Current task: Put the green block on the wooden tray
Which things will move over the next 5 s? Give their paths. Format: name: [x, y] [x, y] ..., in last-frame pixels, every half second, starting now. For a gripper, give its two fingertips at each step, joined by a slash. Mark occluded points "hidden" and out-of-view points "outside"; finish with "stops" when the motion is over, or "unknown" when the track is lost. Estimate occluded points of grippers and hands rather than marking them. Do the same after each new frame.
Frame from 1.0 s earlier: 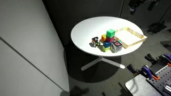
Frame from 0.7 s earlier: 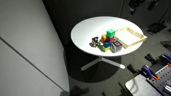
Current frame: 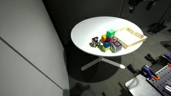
gripper: [148, 10]/[133, 13] [139, 11]/[128, 13] [137, 15]/[127, 17] [137, 16]/[127, 17] [135, 16]/[125, 18] [131, 19]/[121, 21] [128, 22]/[119, 25] [125, 24]/[116, 27] [122, 25]/[113, 29] [122, 27]/[114, 31] [121, 28]/[113, 32]

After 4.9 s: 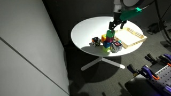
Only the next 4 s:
green block: [111, 33] [111, 33] [111, 33] [111, 33] [113, 33] [118, 31] [123, 30] [131, 31] [123, 38]
gripper: [121, 28]/[113, 32] [118, 27]/[110, 30] [116, 28]/[108, 31] [116, 29]/[108, 33] [115, 30]/[110, 33] [118, 28]/[113, 30] [128, 28]/[123, 30] [137, 28]/[130, 29] [139, 24]/[129, 26]

